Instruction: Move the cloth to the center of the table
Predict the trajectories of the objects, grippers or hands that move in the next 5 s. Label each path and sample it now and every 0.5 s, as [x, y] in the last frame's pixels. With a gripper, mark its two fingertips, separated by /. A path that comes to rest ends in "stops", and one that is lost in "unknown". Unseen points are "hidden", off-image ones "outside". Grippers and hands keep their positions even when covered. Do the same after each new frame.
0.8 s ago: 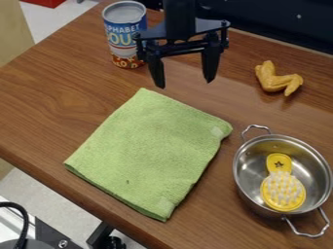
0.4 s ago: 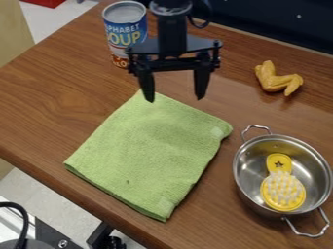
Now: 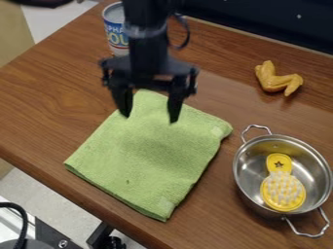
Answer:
green cloth: [149, 153] [153, 148] [156, 142] [160, 137] [166, 129] [173, 119] [180, 109] [183, 106] stops
black robot gripper: [126, 117]/[173, 122] [137, 126]/[170, 130] [147, 135]/[167, 137] [157, 143]/[164, 145] [164, 136]/[169, 138] [171, 126]/[176, 127] [177, 115]/[183, 116] [178, 94]/[185, 95] [175, 71]/[183, 72] [160, 71]/[180, 72] [139, 79]/[175, 81]

